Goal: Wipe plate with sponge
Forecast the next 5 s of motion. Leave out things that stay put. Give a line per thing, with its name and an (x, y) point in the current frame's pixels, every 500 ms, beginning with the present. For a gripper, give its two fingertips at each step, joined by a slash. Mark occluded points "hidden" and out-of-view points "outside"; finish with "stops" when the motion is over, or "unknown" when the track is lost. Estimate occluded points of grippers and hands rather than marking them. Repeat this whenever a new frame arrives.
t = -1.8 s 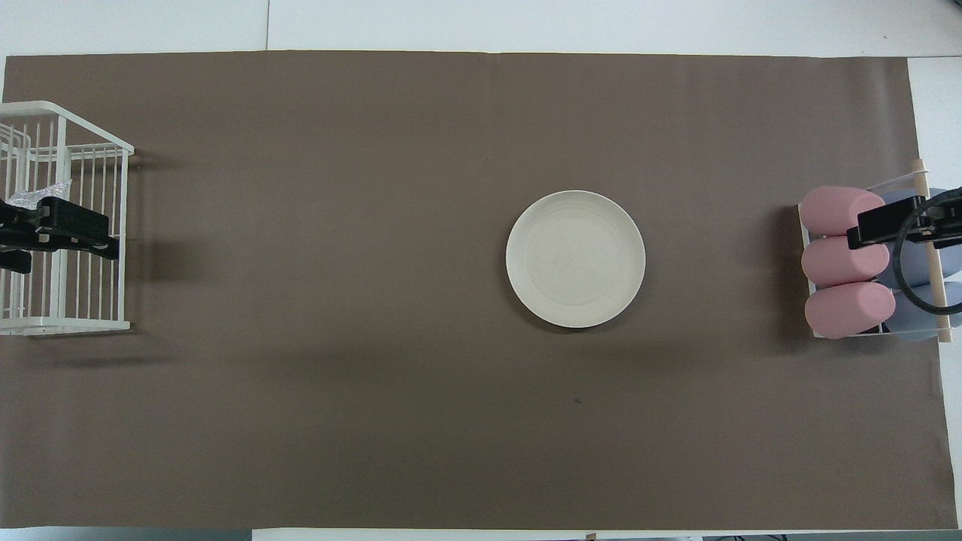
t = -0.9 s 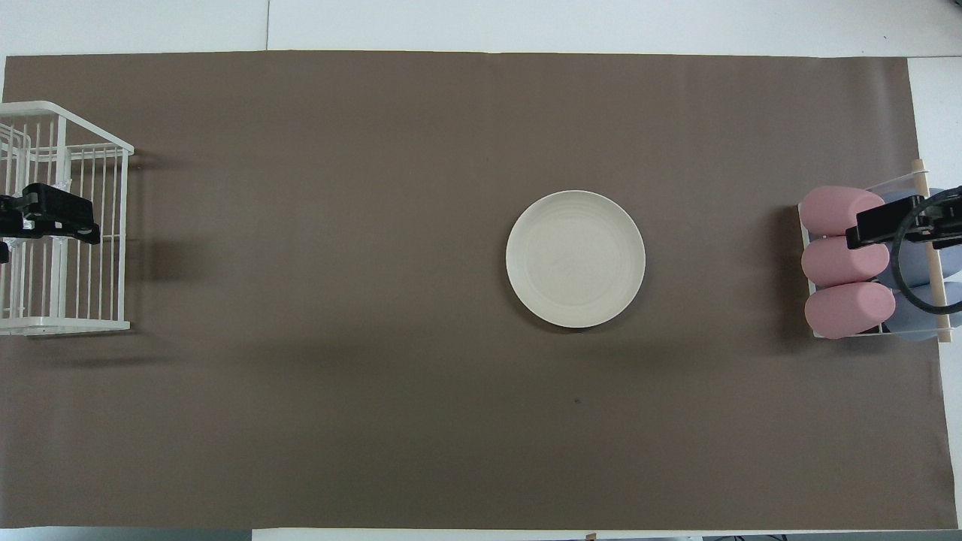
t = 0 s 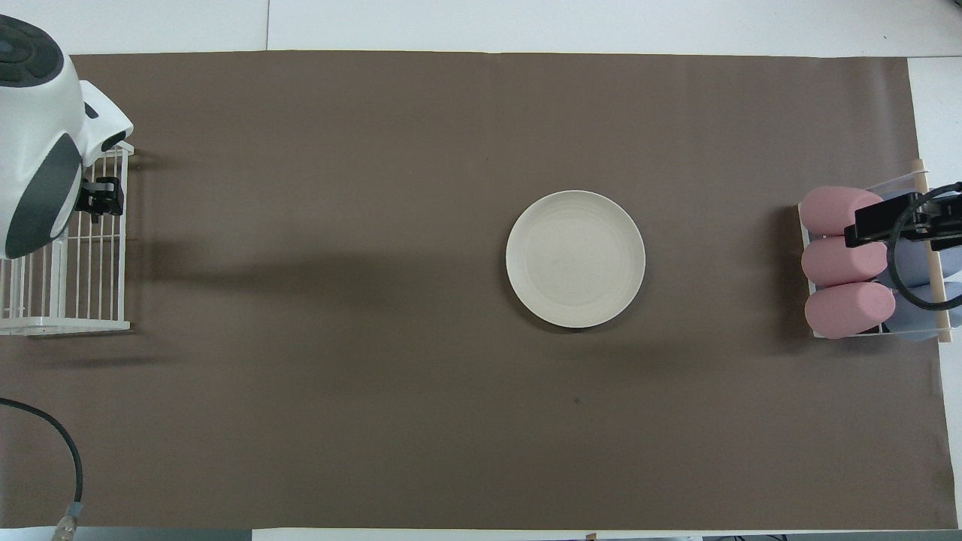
silver mesh sponge: hidden (32, 216) (32, 216) (32, 216) (49, 225) (140, 251) (216, 277) (294, 313) (356, 356) (385, 400) (386, 401)
robot's left gripper: (92, 214)/(6, 203) (94, 203)/(16, 179) (85, 205)/(15, 184) (50, 199)/(45, 197) (54, 204)/(49, 203) (124, 221)/(119, 222) (182, 233)/(180, 236) (270, 291)/(270, 293) (338, 343)/(339, 344) (369, 375)/(369, 375) (371, 377)/(371, 377)
robot's right gripper: (932, 239)/(851, 236) (931, 241)/(850, 234) (926, 248)/(845, 227) (918, 258)/(842, 217) (868, 274)/(812, 208) (790, 299)/(758, 219) (638, 352)/(623, 264) (548, 376)/(544, 286) (470, 410)/(468, 322) (428, 439)/(422, 355) (417, 445)/(409, 364)

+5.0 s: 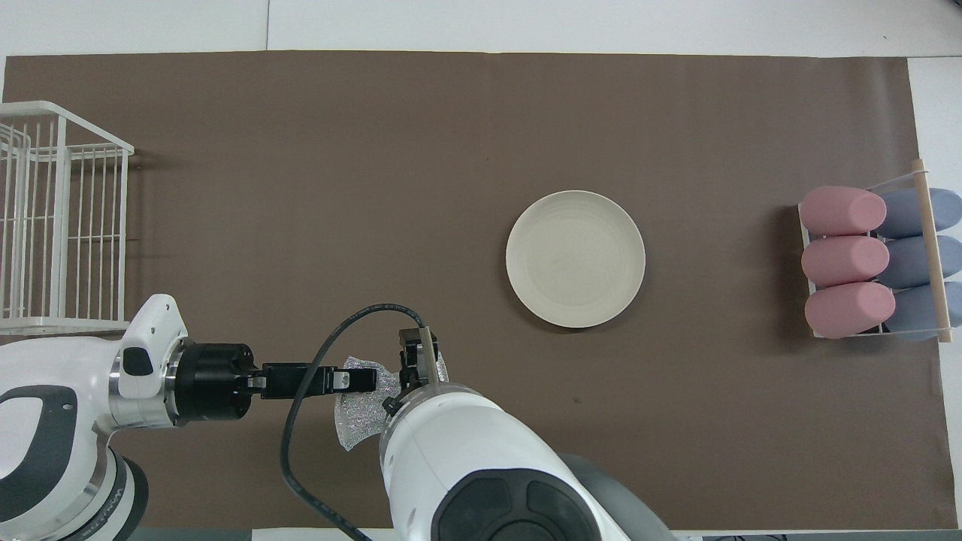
silver mesh sponge: (386, 401) (393, 401) (408, 394) (426, 378) (483, 310) (534, 288) (559, 285) (576, 276) (564, 274) (556, 271) (575, 264)
robot's left gripper: (371, 377)/(371, 377) (371, 384)/(372, 384) (371, 392)/(373, 391) (353, 398)/(359, 393) (332, 396)/(321, 392) (309, 389)/(279, 379) (271, 372)/(224, 366) (251, 366)/(198, 368) (246, 363)/(194, 367) stops
robot's right gripper: (417, 445)/(409, 364) (411, 424)/(405, 390) (411, 413)/(409, 404) (456, 361)/(454, 353) (512, 282)/(510, 276) (537, 286)/(534, 281) (557, 283)/(554, 278) (590, 265)/(587, 261) (561, 271)/(559, 266) (552, 271)/(550, 266) (586, 254)/(583, 249)

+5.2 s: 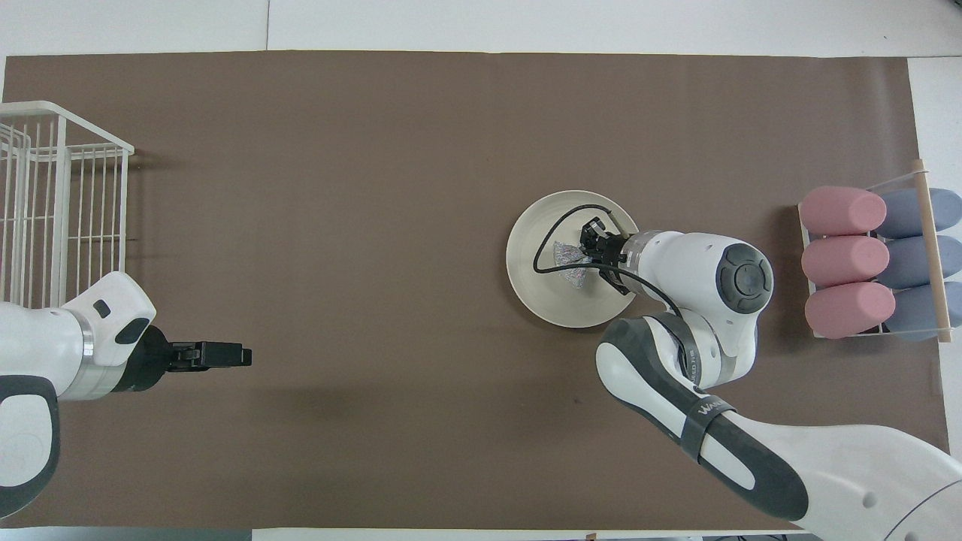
silver mesh sponge: (583, 261) (539, 283) (530, 284) (536, 284) (537, 306) (493, 344) (482, 353) (485, 353) (489, 353) stops
robot's left gripper: (245, 356)/(192, 361) (244, 353)/(192, 358) (239, 330)/(186, 338) (246, 323)/(195, 335) (295, 288)/(272, 319) (344, 278)/(340, 317) (409, 305)/(400, 345) (446, 321)/(437, 351) (449, 336)/(448, 339) stops
robot's right gripper: (586, 254)/(583, 249) (536, 281)/(533, 276) (534, 281)/(532, 275) (539, 274)/(536, 268) (547, 320)/(544, 312) (493, 361)/(491, 352) (495, 358)/(493, 349) (496, 358)/(494, 349) (500, 355)/(497, 346) (519, 353)/(507, 318) (688, 300)/(628, 241)

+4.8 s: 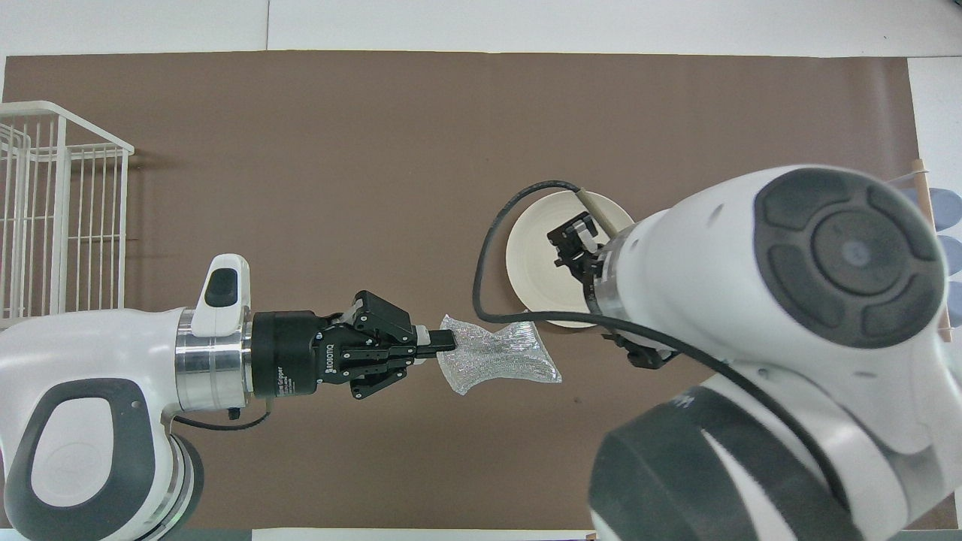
silver mesh sponge: (499, 355) (488, 356) (441, 370) (393, 377) (276, 359) (204, 347) (27, 298) hidden hidden hidden hidden
robot's left gripper: (450, 338)/(450, 341) (435, 345)/(434, 347) (395, 354)/(393, 356) (340, 354)/(338, 355) (264, 337)/(261, 338) (158, 316)/(155, 317) (56, 273)/(52, 273) (38, 223)/(34, 222) (43, 211)/(40, 210) (58, 212)/(54, 211) (91, 213)/(29, 204)
robot's right gripper: (605, 328)/(565, 266) (766, 265)/(693, 223) (855, 231)/(775, 218) (931, 228)/(850, 228) (934, 220)/(850, 226) (937, 214)/(852, 218) (936, 221)/(853, 224) stops

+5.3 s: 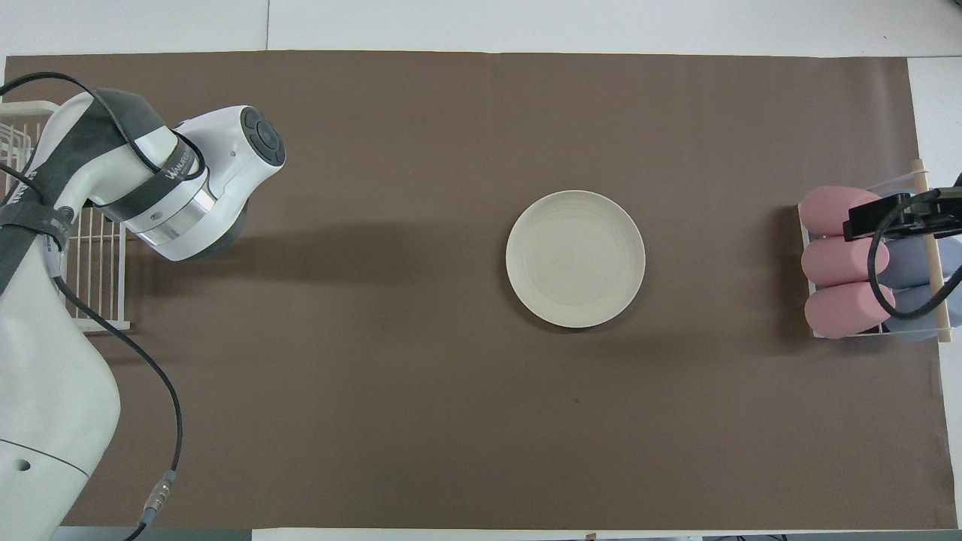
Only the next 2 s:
robot's left gripper: (101, 214)/(29, 205) (109, 215)/(23, 222) (92, 230)/(4, 257) (123, 249)/(44, 275) (109, 260)/(26, 286)

